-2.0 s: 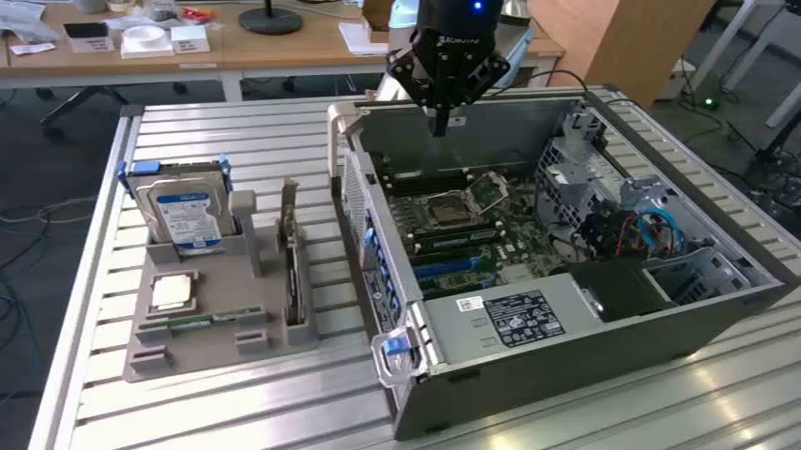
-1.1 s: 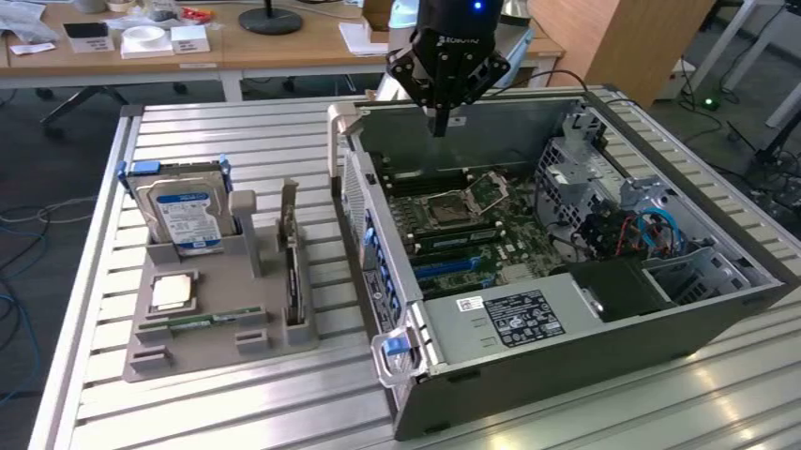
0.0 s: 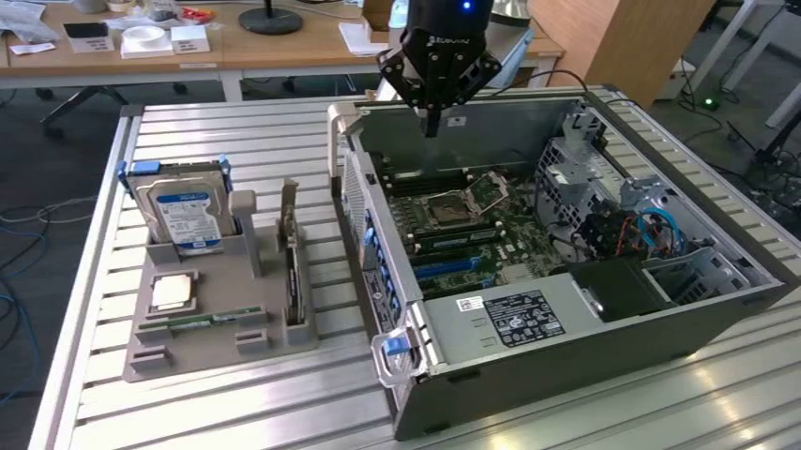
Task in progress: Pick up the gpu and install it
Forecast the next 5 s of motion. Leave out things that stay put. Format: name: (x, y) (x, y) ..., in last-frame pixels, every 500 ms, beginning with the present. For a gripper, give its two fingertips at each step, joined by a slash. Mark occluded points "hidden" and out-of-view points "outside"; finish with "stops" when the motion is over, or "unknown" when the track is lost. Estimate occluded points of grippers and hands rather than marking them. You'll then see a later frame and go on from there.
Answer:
gripper: (427, 133)/(426, 133) (420, 133)/(420, 133) (413, 134)/(412, 134) (405, 135)/(405, 135) (399, 136)/(398, 136) (393, 137)/(392, 137) (387, 138)/(386, 138) (382, 138)/(382, 138) (378, 139)/(377, 139) (372, 140)/(371, 140) (363, 141)/(363, 141)

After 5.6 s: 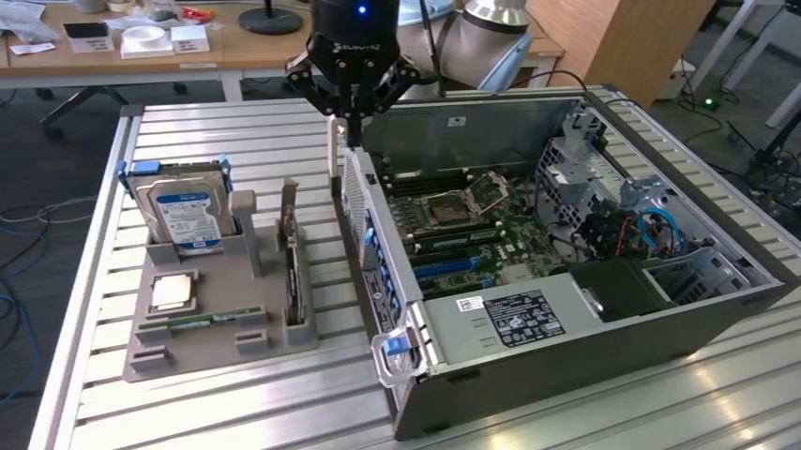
gripper: (351, 143)/(351, 143) (340, 144)/(339, 144) (329, 144)/(328, 144) (318, 145)/(317, 145) (307, 146)/(306, 146) (296, 146)/(295, 146) (287, 147)/(286, 147) (280, 148)/(279, 148) stops

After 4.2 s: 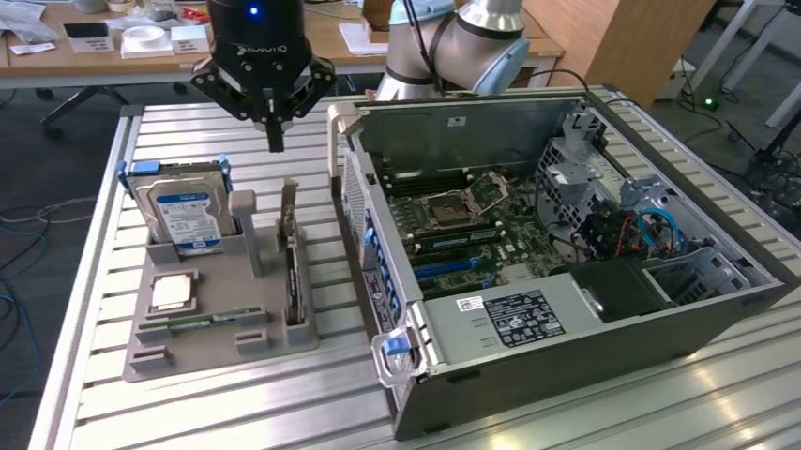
gripper: (276, 148)/(276, 148) (274, 148)/(274, 148) (274, 148)/(274, 148) (274, 149)/(273, 149) (274, 152)/(273, 152) (273, 155)/(273, 155) (273, 158)/(273, 158) (273, 162)/(273, 162) stops

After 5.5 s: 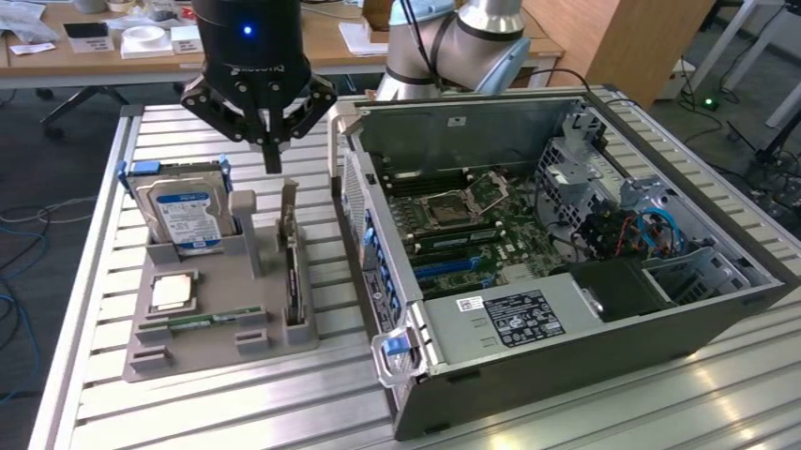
gripper: (274, 169)/(273, 169) (274, 173)/(273, 173) (274, 179)/(273, 179) (274, 184)/(273, 184) (274, 187)/(273, 187) (268, 188)/(267, 188) (264, 189)/(264, 189) (264, 189)/(264, 189) (264, 189)/(264, 189) (268, 189)/(260, 189) (278, 188)/(250, 189)

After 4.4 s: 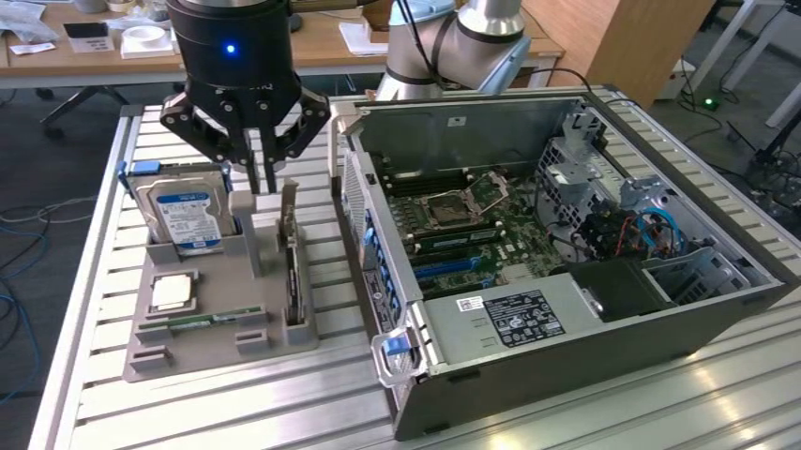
gripper: (265, 189)/(262, 189) (275, 188)/(252, 189) (278, 188)/(250, 190) (279, 193)/(251, 195) (280, 200)/(252, 202) (280, 206)/(253, 208) (281, 212)/(255, 215) (282, 218)/(256, 221) stops

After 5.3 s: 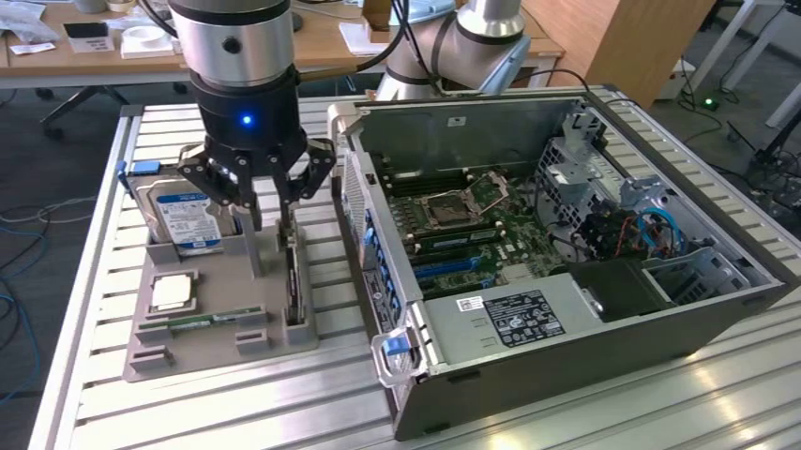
gripper: (285, 224)/(259, 226) (285, 224)/(259, 226) (288, 223)/(256, 226) (289, 227)/(257, 230) (290, 233)/(258, 235) (290, 237)/(259, 239) (290, 240)/(259, 243) (291, 243)/(260, 246) stops

